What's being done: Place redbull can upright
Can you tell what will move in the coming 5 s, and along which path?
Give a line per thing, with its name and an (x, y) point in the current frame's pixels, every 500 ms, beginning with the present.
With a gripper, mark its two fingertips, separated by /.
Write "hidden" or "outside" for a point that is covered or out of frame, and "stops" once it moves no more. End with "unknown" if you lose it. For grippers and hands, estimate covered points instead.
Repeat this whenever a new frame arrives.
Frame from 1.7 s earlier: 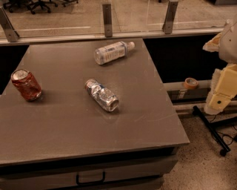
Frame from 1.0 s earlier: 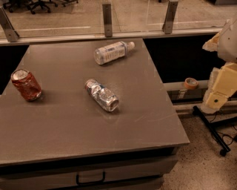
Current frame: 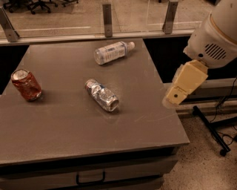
silver and blue Red Bull can: (102, 95) (102, 95) (102, 95) (102, 95) (102, 95) (102, 95) (102, 95) (102, 95) (100, 96) (96, 95) (93, 84)
robot gripper: (168, 105)/(184, 51) (154, 102)/(175, 51) (136, 100)/(165, 56) (114, 99)/(153, 63) (93, 98)/(141, 71) (87, 99)/(135, 74) (81, 101)/(129, 77) (78, 103)/(122, 81) (82, 104)/(110, 86) (84, 102)/(101, 88) (80, 89)/(94, 76)

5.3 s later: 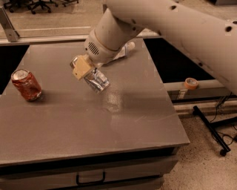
silver and blue Red Bull can: (90, 74) (94, 67) (101, 65) (93, 62) (89, 62) (88, 67) (90, 75) (91, 79) (93, 83) (95, 87) (94, 88)
robot gripper: (76, 77)/(87, 66) (81, 68)/(90, 57) (87, 66)/(96, 55) (81, 60)/(90, 51) (78, 62)/(87, 52) (77, 68)/(87, 56) (80, 76)/(90, 64) (79, 81)/(90, 67) (79, 89)/(92, 67) (79, 97)/(93, 67) (85, 104)/(107, 65)

